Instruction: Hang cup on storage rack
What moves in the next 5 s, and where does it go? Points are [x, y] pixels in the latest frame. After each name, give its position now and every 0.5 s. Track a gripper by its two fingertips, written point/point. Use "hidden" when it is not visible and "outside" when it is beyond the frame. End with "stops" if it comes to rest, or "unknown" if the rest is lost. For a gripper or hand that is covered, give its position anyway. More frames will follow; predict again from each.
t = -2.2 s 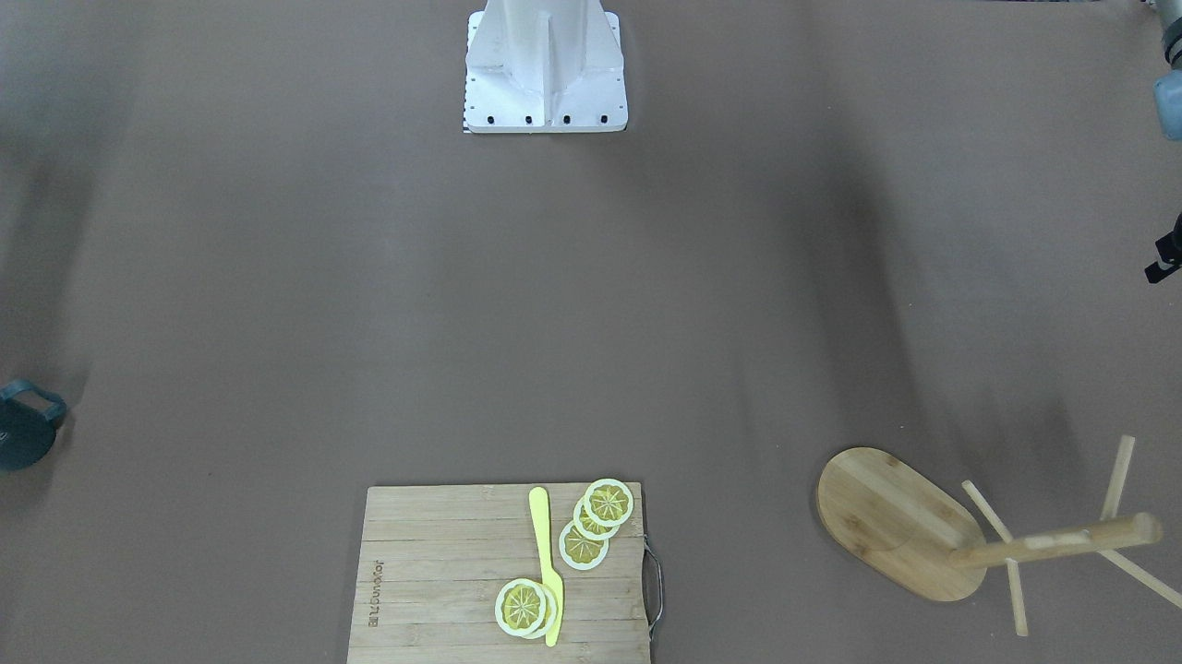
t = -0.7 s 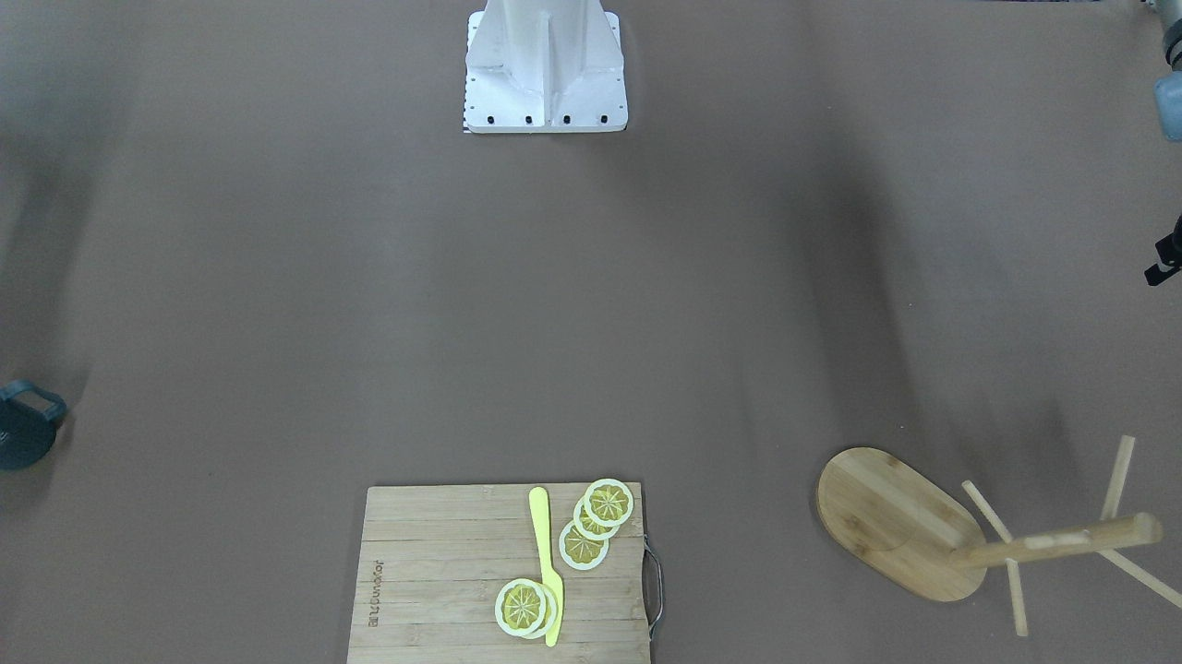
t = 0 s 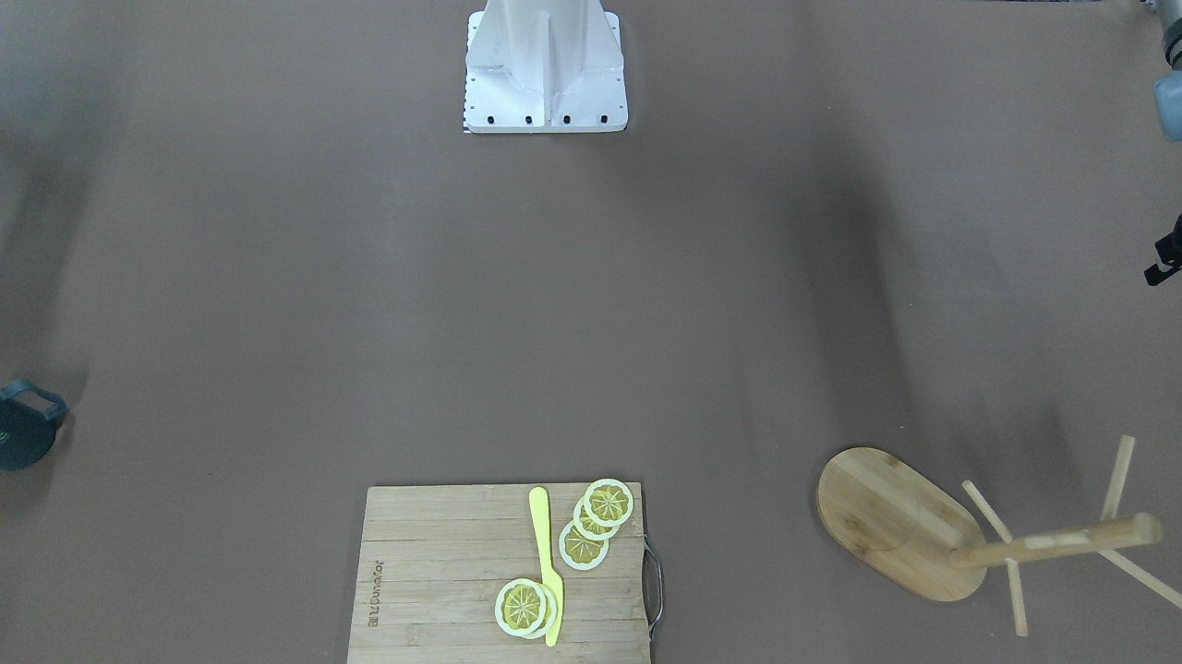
dark teal mug: [18, 426] [18, 426] [18, 426] [18, 426] [18, 426] [18, 426] [21, 423] [57, 410] [275, 365] [438, 324] [542, 294]
robot's left gripper: outside/[1152, 280] outside/[1147, 279] outside/[1146, 280] outside/[1146, 280] outside/[1146, 279] outside/[1145, 280] outside/[1143, 281] outside/[1142, 280] outside/[1139, 281] outside/[1131, 285] outside/[1126, 286]
robot's right gripper: outside outside outside outside outside outside outside outside [245, 366]/[241, 366] [456, 314]/[453, 314] [515, 291]/[512, 290]

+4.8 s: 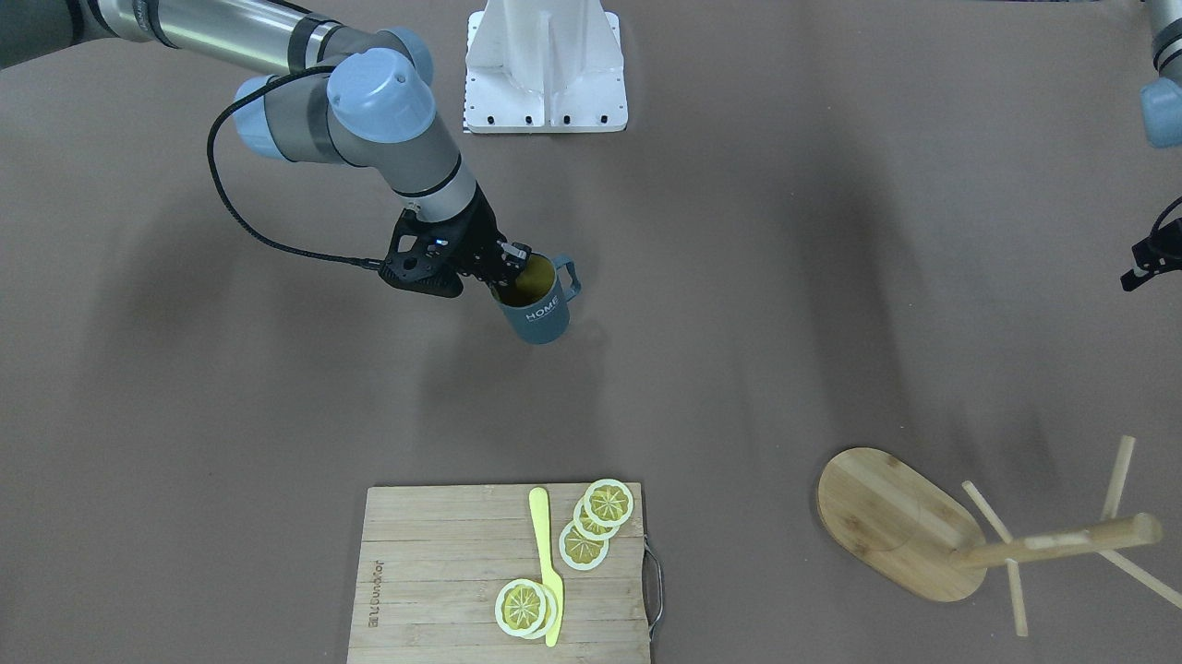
robot's left gripper: outside/[1128, 286] outside/[1120, 287] [1178, 306]/[1112, 288] [1114, 322]/[1051, 293] [941, 330]/[893, 284] [793, 324]/[753, 269] [682, 296]/[649, 239] [644, 279]/[614, 223] [613, 252]/[583, 196] [610, 251]/[578, 198] [625, 290]/[590, 241]
robot's right gripper: [504, 297]/[501, 297] [523, 283]/[520, 283] [541, 278]/[517, 274] [546, 263]/[483, 254] [446, 273]/[382, 266] [344, 299]/[278, 291] [215, 319]/[144, 315] [76, 308]/outside [46, 295]/outside [40, 297]/outside [32, 294]/outside

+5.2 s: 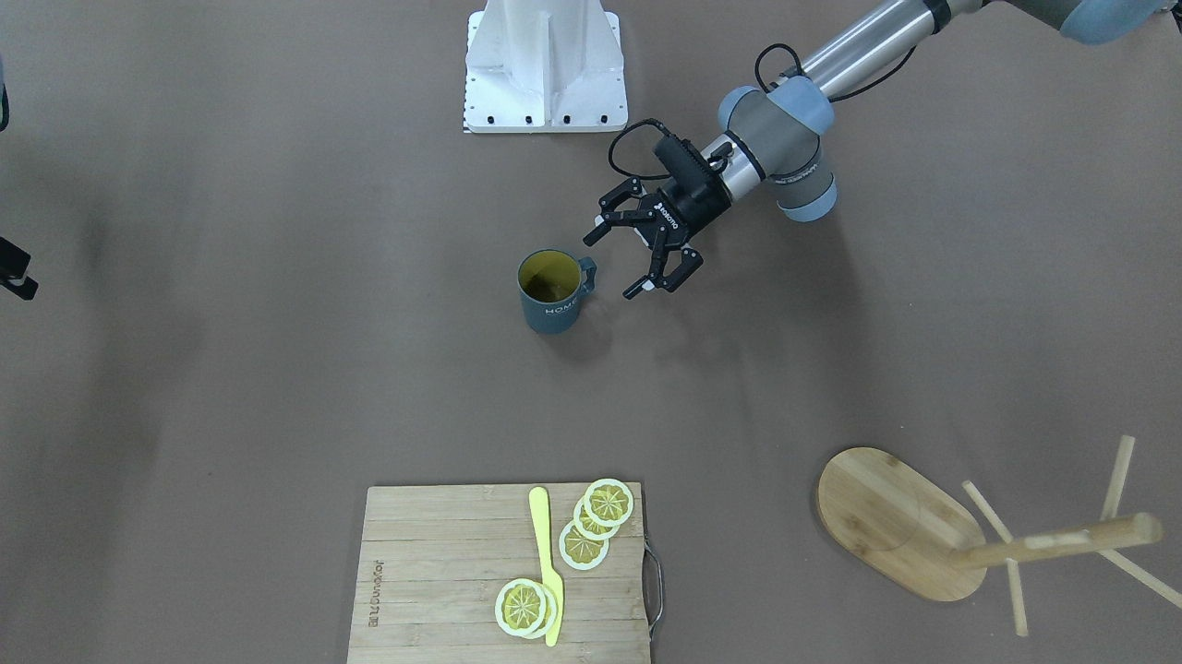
dark teal mug: [554, 291] [554, 291] [554, 291] [554, 291] [570, 310] [621, 351] [728, 419] [834, 487] [910, 530] [966, 555] [1005, 564]
robot's left gripper: [621, 294]/[586, 246] [613, 298]/[580, 252] [606, 302]/[576, 260] [593, 290]/[577, 267] [591, 282]/[583, 272] [642, 338]/[631, 327] [724, 396]/[714, 389] [821, 444]/[821, 442] [911, 487]/[926, 492] [958, 513]/[980, 521] [983, 505]/[1005, 514]
robot's right gripper: [21, 291]/outside [2, 286]/outside outside outside outside outside outside outside outside outside outside

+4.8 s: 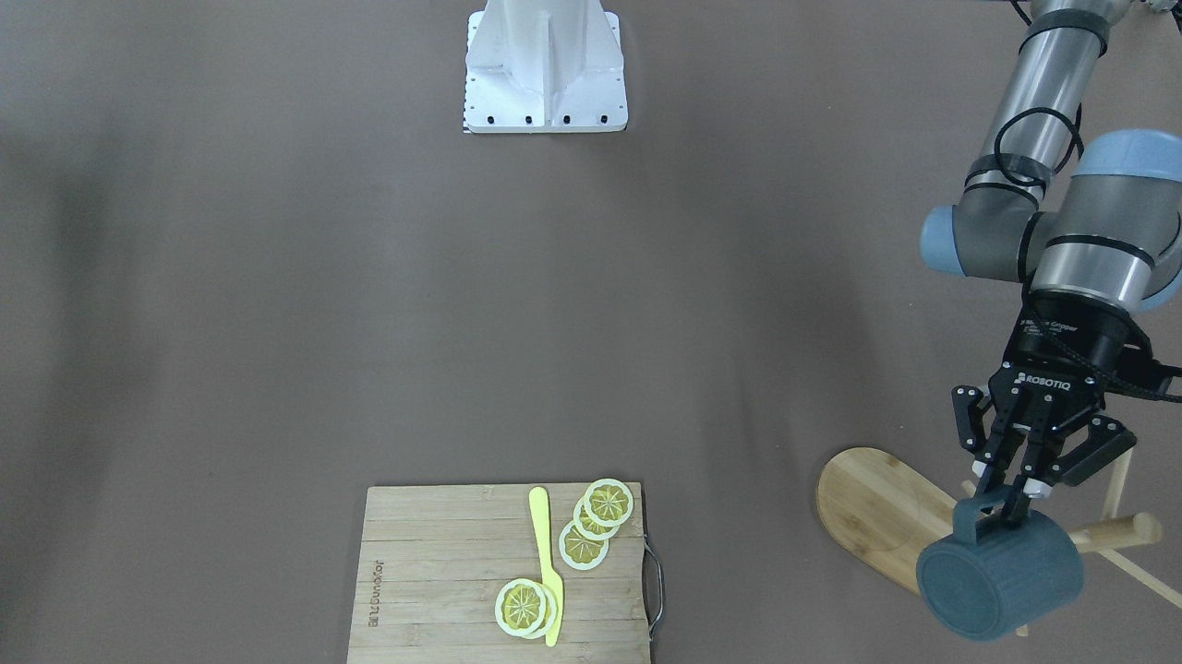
dark teal mug: [999, 570] [1013, 554] [1026, 539] [1029, 534] [1023, 539] [1020, 544] stops
robot's left gripper: [979, 513]/[1001, 522] [978, 489]/[998, 499] [1011, 480]/[1031, 490] [1022, 477]/[1043, 487] [1008, 466]/[1058, 490] [1007, 431]/[1089, 461] [1074, 405]/[1125, 416] [1180, 373]/[1173, 355] outside outside outside

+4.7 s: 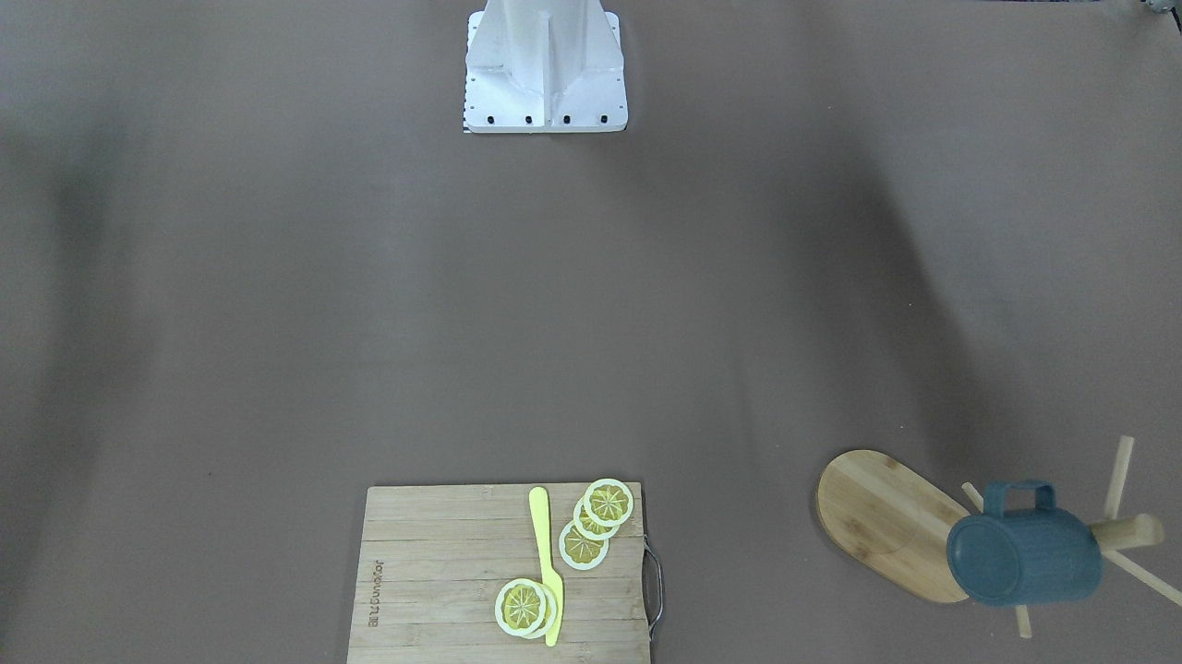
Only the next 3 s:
robot's left gripper: outside outside outside outside/[1174, 237] outside/[1165, 237] stops

